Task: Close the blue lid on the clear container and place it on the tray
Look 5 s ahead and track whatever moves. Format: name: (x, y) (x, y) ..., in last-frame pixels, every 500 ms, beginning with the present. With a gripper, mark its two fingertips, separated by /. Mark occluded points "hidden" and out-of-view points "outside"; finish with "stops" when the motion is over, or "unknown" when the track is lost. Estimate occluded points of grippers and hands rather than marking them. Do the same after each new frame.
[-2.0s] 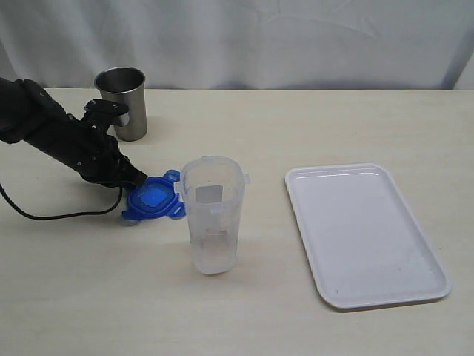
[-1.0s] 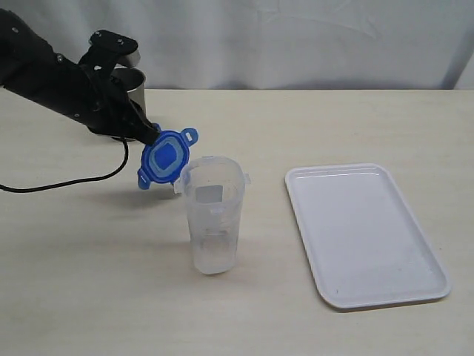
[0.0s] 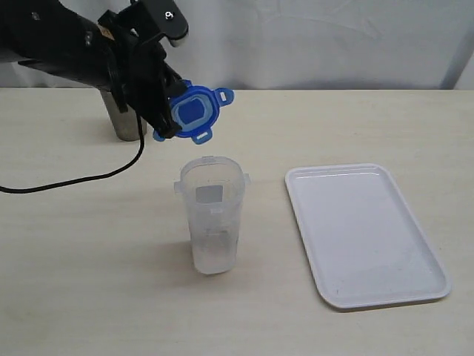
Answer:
blue lid: (193, 112) (212, 113) (190, 108) (194, 116) (198, 124) (200, 127) (201, 128) (203, 130) (204, 138) (206, 138) (209, 141)
left gripper: (185, 90)/(174, 108) (207, 89)/(192, 104) (186, 80)/(172, 93) (191, 89)/(177, 102) (195, 98)/(181, 110) (195, 102)/(182, 113) (194, 105)/(182, 116) (193, 108)/(182, 119) (193, 125)/(183, 133) (194, 126)/(184, 135) (198, 134)/(189, 143)

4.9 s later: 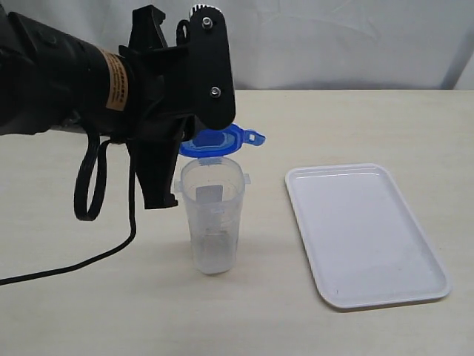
blue lid: (210, 140) (206, 145) (206, 150) (206, 155) (206, 162) (205, 169) stops
left gripper: (197, 132)/(187, 141) (204, 142)/(193, 150) (209, 151)/(199, 160) (212, 158)/(208, 171) (212, 170)/(213, 184) (212, 185)/(213, 199) (212, 185)/(214, 202) (213, 184)/(216, 205) (213, 184)/(218, 208) (215, 182)/(221, 209) (217, 179)/(224, 210)

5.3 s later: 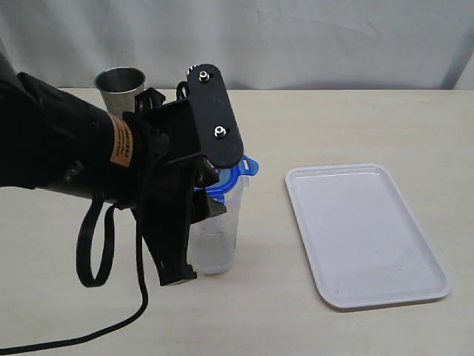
left gripper: (218, 178)/(226, 210) (167, 105)/(167, 127) (128, 73)/(128, 92) (98, 69)/(103, 89) (78, 22)/(81, 32) (104, 73)/(104, 80) (130, 117)/(128, 125) (149, 128)/(148, 135) (164, 132)/(163, 140) (168, 137)/(167, 144) (180, 140)/(179, 147)
right gripper: outside outside outside outside outside outside (321, 99)/(321, 110) (290, 147)/(291, 158) (256, 198)/(259, 209) (251, 212)/(254, 222) (250, 213)/(253, 223)

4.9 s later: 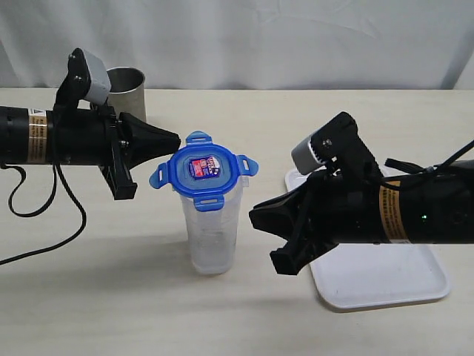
blue lid: (204, 170) (205, 172) (205, 173) (206, 174) (208, 178) (211, 183) stops
left gripper: (180, 139)/(179, 146) (181, 143)/(180, 150) (182, 143)/(180, 150) (183, 141)/(181, 148) (188, 144)/(187, 151) (195, 146)/(194, 153) (193, 143)/(192, 151) (171, 139)/(170, 146) (154, 135)/(153, 142) stops
right gripper: (250, 213)/(253, 223) (250, 213)/(253, 223) (250, 211)/(253, 221) (252, 206)/(255, 217) (247, 210)/(250, 220) (248, 209)/(251, 219) (253, 207)/(256, 217) (246, 190)/(248, 202) (238, 183)/(241, 196) (234, 202)/(236, 213) (235, 201)/(237, 211)

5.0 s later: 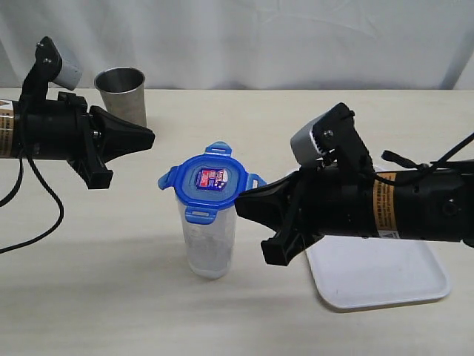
left gripper: (154, 135)/(153, 142) (154, 135)/(153, 142) (154, 135)/(153, 142) (153, 135)/(151, 143) (151, 139)/(150, 147) (127, 169)/(127, 179) (161, 192)/(174, 240) (184, 196)/(206, 258) (199, 193)/(223, 254) (207, 192)/(232, 252) (208, 191)/(234, 249)
right gripper: (235, 201)/(237, 211) (233, 199)/(235, 209) (221, 131)/(223, 142) (203, 166)/(206, 177) (210, 163)/(213, 173) (211, 165)/(214, 174) (212, 168)/(215, 177) stops

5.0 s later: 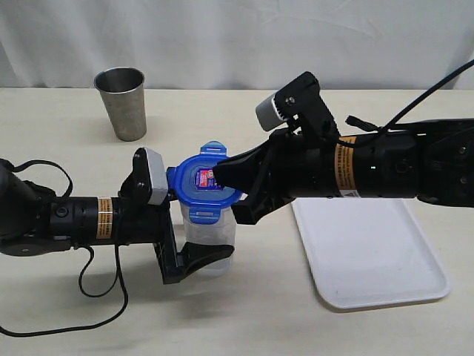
blue lid: (209, 181) (209, 178) (209, 176) (203, 154) (203, 151) (203, 152) (203, 152) (202, 152) (196, 148) (192, 142) (192, 142)
clear plastic container: (210, 218) (208, 212) (207, 206) (204, 194) (204, 192) (204, 193) (204, 193) (203, 192) (198, 187) (195, 183) (195, 183)
left gripper: (208, 191)/(234, 249) (208, 187)/(233, 243) (207, 184)/(231, 236) (210, 178)/(231, 217) (211, 177)/(231, 214) (211, 177)/(231, 215) (211, 177)/(231, 215) (210, 176)/(230, 214) (205, 170)/(226, 207) (202, 167)/(223, 203) (202, 168)/(223, 204)
right gripper: (213, 169)/(216, 179) (213, 165)/(216, 175) (213, 162)/(216, 171) (300, 65)/(306, 77) (241, 58)/(239, 79) (202, 134)/(203, 146) (204, 163)/(204, 172) (208, 173)/(208, 181) (201, 168)/(203, 176) (201, 161)/(203, 170) (203, 162)/(204, 171)

